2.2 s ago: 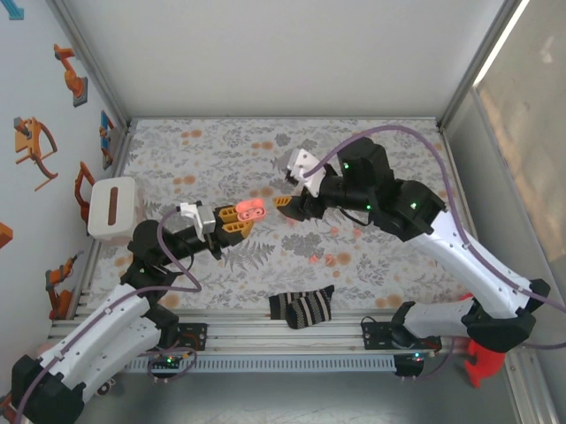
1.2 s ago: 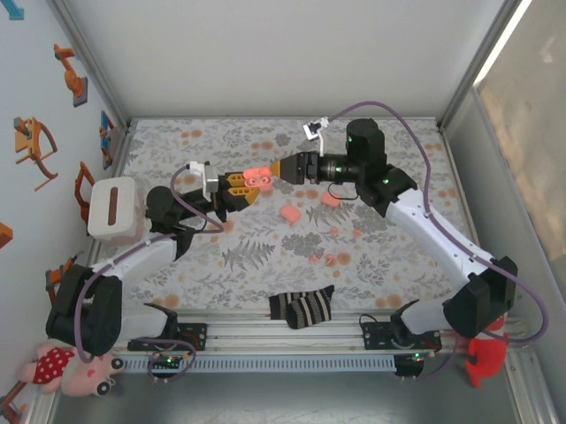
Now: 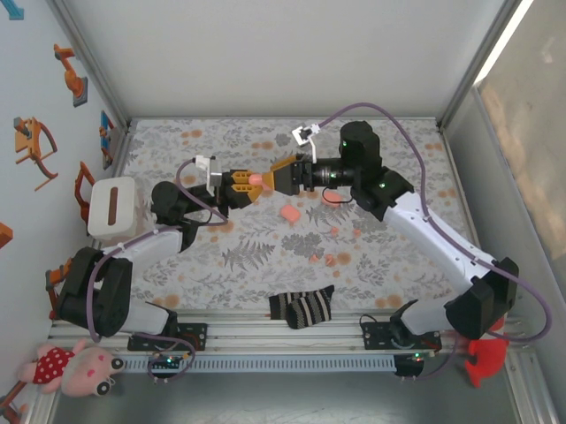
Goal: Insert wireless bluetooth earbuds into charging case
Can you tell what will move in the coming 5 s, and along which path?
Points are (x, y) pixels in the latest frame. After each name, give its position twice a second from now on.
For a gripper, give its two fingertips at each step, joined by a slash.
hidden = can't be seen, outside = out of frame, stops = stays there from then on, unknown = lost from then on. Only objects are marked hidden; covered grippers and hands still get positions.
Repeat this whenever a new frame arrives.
pink earbud charging case: (258, 181) (257, 184) (251, 190) (244, 202) (244, 212) (244, 210) (240, 207) (244, 209) (250, 212) stops
robot's left gripper: (262, 182)/(262, 188) (261, 182)/(261, 188) (248, 189)/(250, 196) (241, 202)/(243, 207) (242, 211)/(245, 214) (242, 210)/(246, 210) (238, 207)/(242, 206) (244, 206)/(248, 204) (244, 211)/(251, 208) (234, 206)/(244, 202) (221, 185)/(231, 183)
robot's right gripper: (263, 178)/(270, 171) (271, 178)/(282, 168) (289, 174)/(307, 163) (306, 170)/(329, 162) (309, 172)/(333, 164) (311, 173)/(335, 166) (312, 176)/(336, 169) (312, 179)/(336, 172) (314, 178)/(337, 172) (316, 182)/(340, 176) (318, 185)/(344, 178)

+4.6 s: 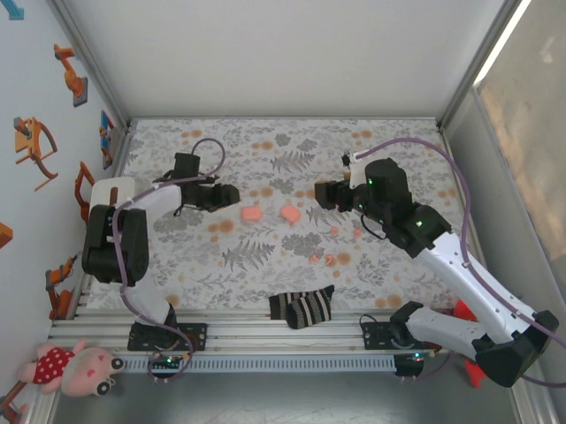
robot's left gripper: (232, 201)/(242, 197) (215, 185)/(227, 183) (181, 190)/(207, 187) (158, 202)/(189, 195) (156, 217)/(187, 210) (156, 219)/(188, 213) (157, 219)/(189, 213) (157, 219)/(189, 213) (158, 219)/(189, 213) (159, 219)/(190, 213) (168, 219)/(198, 213)
robot's right gripper: (317, 183)/(342, 177) (316, 186)/(346, 178) (314, 188)/(346, 178) (306, 192)/(337, 178) (299, 200)/(327, 184) (293, 207)/(317, 191) (287, 220)/(306, 204) (284, 222)/(301, 209) (285, 223)/(298, 213) (287, 222)/(296, 214) (289, 206)/(298, 197)

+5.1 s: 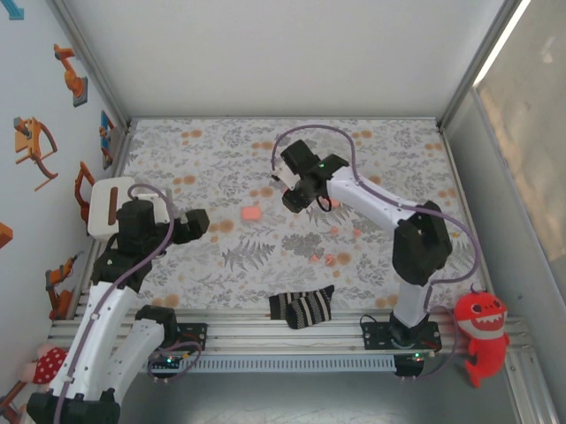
pink earbud charging case: hidden hidden hidden hidden (254, 210) (253, 209) (253, 209) (247, 202) (238, 191) (244, 188) (253, 191)
robot's left gripper: (174, 217)/(202, 210) (208, 198)/(224, 195) (235, 202)/(245, 202) (248, 207)/(257, 207) (255, 205)/(262, 206) (258, 206)/(262, 206) (257, 204)/(260, 204) (248, 200)/(252, 202) (233, 194)/(237, 197) (242, 186)/(245, 191) (254, 192)/(256, 199)
robot's right gripper: (290, 203)/(299, 194) (277, 203)/(283, 190) (266, 211)/(270, 196) (262, 211)/(265, 195) (260, 213)/(263, 197) (258, 212)/(261, 197) (257, 218)/(263, 190) (268, 212)/(283, 177) (286, 193)/(308, 167) (291, 188)/(310, 164) (294, 198)/(308, 172)

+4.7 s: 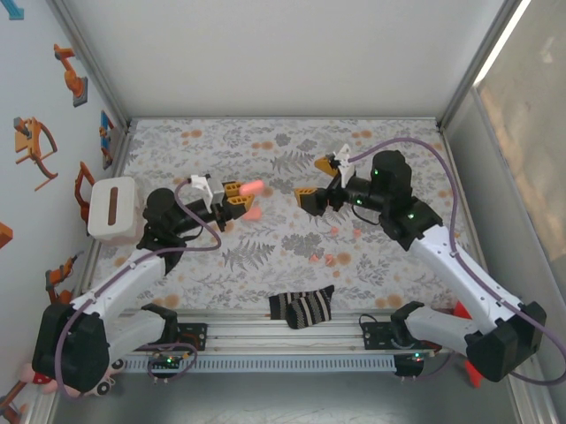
pink earbud charging case: (251, 189) (254, 192) (257, 194) (258, 196) (259, 195) (259, 194) (252, 199) (244, 208) (243, 212) stops
robot's left gripper: (251, 189)/(254, 196) (256, 193)/(258, 200) (258, 196)/(260, 203) (259, 197)/(261, 204) (260, 197)/(261, 204) (262, 200)/(263, 206) (253, 204)/(256, 211) (242, 212)/(246, 219) (243, 216)/(247, 223) stops
robot's right gripper: (295, 190)/(313, 166) (285, 203)/(297, 177) (267, 201)/(276, 174) (266, 198)/(275, 171) (265, 192)/(276, 165) (267, 186)/(279, 158) (289, 180)/(309, 163) (304, 211)/(322, 202) (308, 251)/(323, 246) (307, 258)/(320, 254) (309, 259)/(320, 256)

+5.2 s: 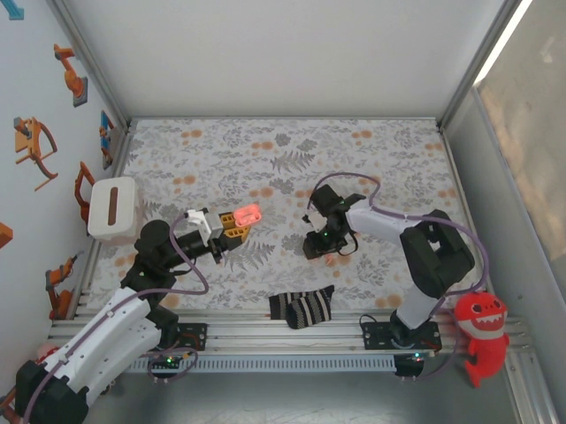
pink earbud charging case: (247, 216) (248, 216) (249, 218) (248, 218) (248, 218) (247, 217) (249, 214) (248, 204) (253, 201) (260, 200) (263, 201)
robot's left gripper: (246, 219)/(249, 226) (247, 220)/(250, 227) (248, 222)/(251, 229) (249, 223)/(251, 230) (248, 223)/(251, 230) (246, 219)/(249, 225) (249, 218)/(253, 224) (249, 208)/(253, 213) (259, 204)/(262, 210) (268, 204)/(270, 210) (267, 206)/(269, 212)
robot's right gripper: (308, 256)/(317, 254) (307, 258)/(316, 256) (309, 259)/(316, 257) (311, 258)/(315, 257) (313, 255)/(317, 254) (322, 227)/(326, 226) (327, 199)/(331, 197) (318, 185)/(321, 182) (287, 180)/(290, 177) (269, 194)/(271, 190) (261, 197)/(262, 194)

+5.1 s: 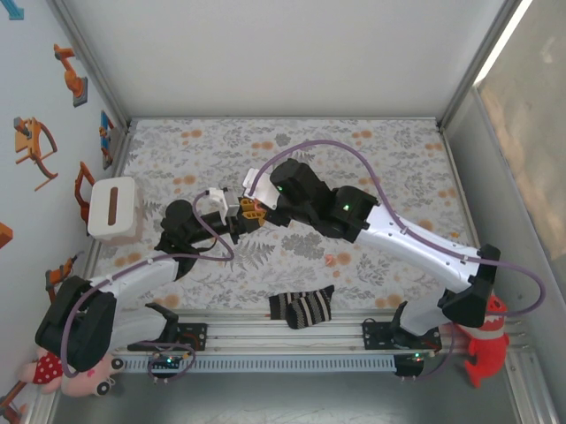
pink earbud charging case: (263, 201) (263, 201) hidden hidden (261, 197) (252, 201) (247, 209) stops
small pink earbud: hidden hidden hidden hidden (256, 202) (248, 207) (242, 216) stops
robot's left gripper: (268, 206)/(270, 213) (268, 206)/(270, 213) (268, 206)/(270, 212) (268, 205)/(270, 211) (263, 202)/(265, 208) (253, 205)/(256, 212) (247, 214)/(250, 220) stops
robot's right gripper: (260, 197)/(262, 193) (259, 199)/(260, 196) (258, 204)/(260, 199) (254, 210)/(262, 194) (287, 178)/(307, 163) (318, 198)/(346, 190) (321, 225)/(353, 218) (316, 236)/(343, 230) (319, 251)/(337, 248) (322, 256)/(335, 255) (323, 259)/(334, 258)

